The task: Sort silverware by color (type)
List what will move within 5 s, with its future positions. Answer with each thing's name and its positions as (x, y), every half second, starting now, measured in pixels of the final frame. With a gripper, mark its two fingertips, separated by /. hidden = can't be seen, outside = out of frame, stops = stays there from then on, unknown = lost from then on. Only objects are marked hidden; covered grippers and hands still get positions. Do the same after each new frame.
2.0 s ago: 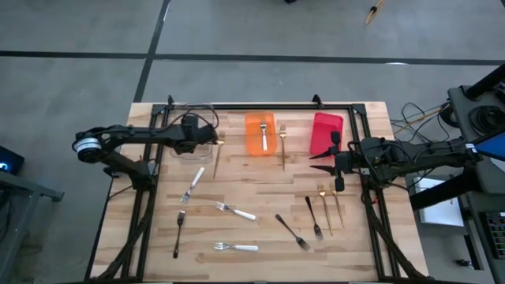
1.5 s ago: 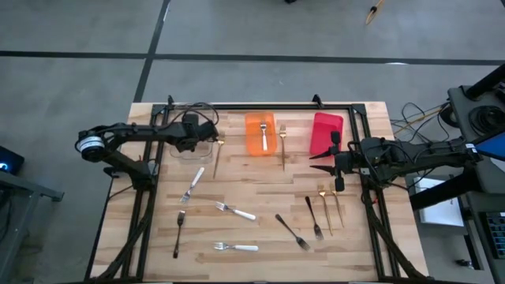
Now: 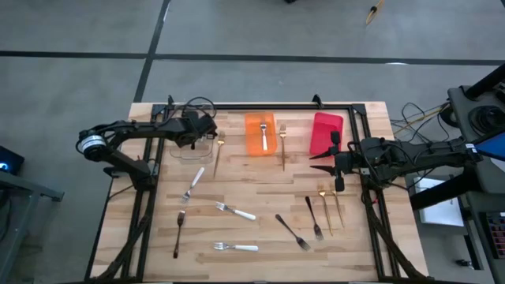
robot's left gripper: (195, 128)/(195, 128) (198, 129)/(198, 129) (197, 129)/(197, 129) (197, 129)/(197, 129) (197, 129)/(197, 129) (197, 129)/(197, 129) (197, 129)/(198, 129) (200, 126)/(201, 126) (205, 121)/(205, 122) (227, 129)/(228, 129) (254, 151)/(254, 152)
robot's right gripper: (310, 166)/(309, 160) (310, 166)/(309, 160) (310, 166)/(309, 160) (310, 166)/(309, 160) (310, 166)/(309, 160) (310, 166)/(309, 160) (310, 166)/(309, 160) (310, 165)/(309, 158) (310, 163)/(309, 156) (301, 167)/(302, 162) (299, 175)/(301, 171)

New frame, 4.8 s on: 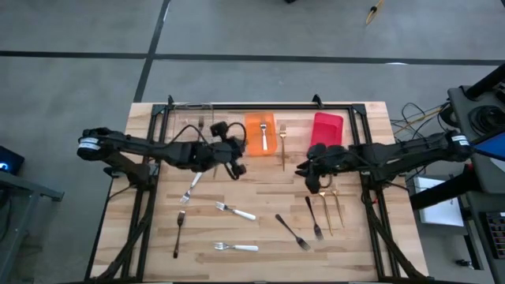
robot's left gripper: (248, 141)/(248, 141) (253, 152)/(253, 153) (249, 154)/(249, 154) (238, 151)/(238, 151) (233, 146)/(234, 147) stops
robot's right gripper: (295, 172)/(297, 168) (311, 185)/(314, 181) (321, 203)/(325, 200) (322, 205)/(328, 200) (321, 204)/(328, 199) (321, 204)/(327, 199) (320, 202)/(322, 200) (319, 202)/(320, 201) (315, 198)/(317, 197) (307, 193)/(308, 192) (317, 196)/(319, 195)

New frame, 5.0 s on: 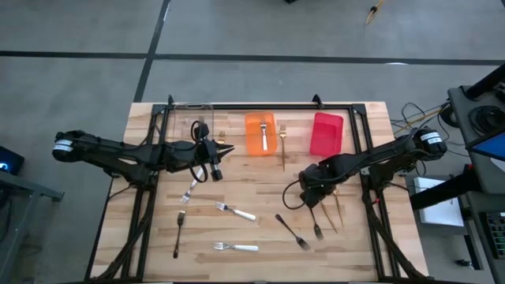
gold fork: (325, 209) (325, 209) (325, 209) (325, 209) (322, 204) (311, 191) (298, 169) (311, 149) (325, 136) stops
robot's right gripper: (317, 196)/(319, 195) (316, 204)/(323, 198) (317, 204)/(322, 199) (318, 202)/(318, 202) (316, 198)/(316, 198) (304, 185)/(304, 185) (290, 164)/(290, 163) (306, 142)/(306, 142) (322, 135)/(323, 135) stops

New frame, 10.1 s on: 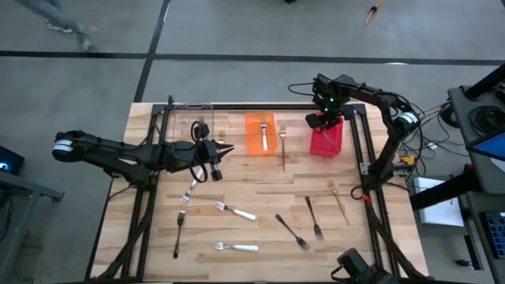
robot's left gripper: (234, 146)/(234, 147) (234, 146)/(234, 147) (234, 145)/(234, 146) (235, 145)/(235, 146) (240, 173)/(241, 174) (234, 196)/(234, 196) (226, 200)/(226, 201) (225, 191)/(225, 192) stops
robot's right gripper: (321, 130)/(326, 129) (319, 122)/(323, 121) (302, 126)/(304, 123) (295, 153)/(295, 150) (282, 168)/(283, 165) (262, 181)/(263, 178) (244, 199)/(244, 196) (236, 209)/(236, 206) (236, 212)/(235, 208) (236, 216)/(235, 206) (236, 217)/(235, 207)

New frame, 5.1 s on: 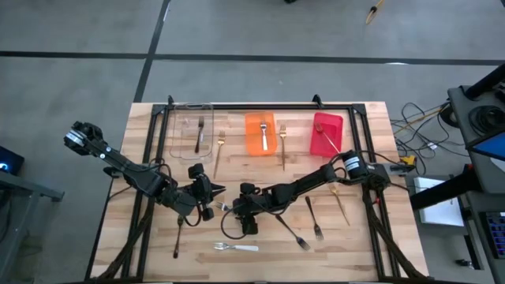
white-handled fork: (236, 211) (236, 211) (236, 211) (241, 201) (248, 171) (254, 142) (264, 125) (262, 124) (260, 127) stops
robot's left gripper: (225, 188)/(226, 189) (225, 187)/(226, 187) (225, 185)/(226, 186) (228, 173)/(228, 174) (216, 153)/(216, 154) stops
robot's right gripper: (236, 217)/(235, 207) (236, 214)/(236, 209) (236, 212)/(236, 211) (242, 204)/(242, 202) (241, 168)/(241, 166) (248, 132)/(250, 131) (262, 125)/(264, 124) stops

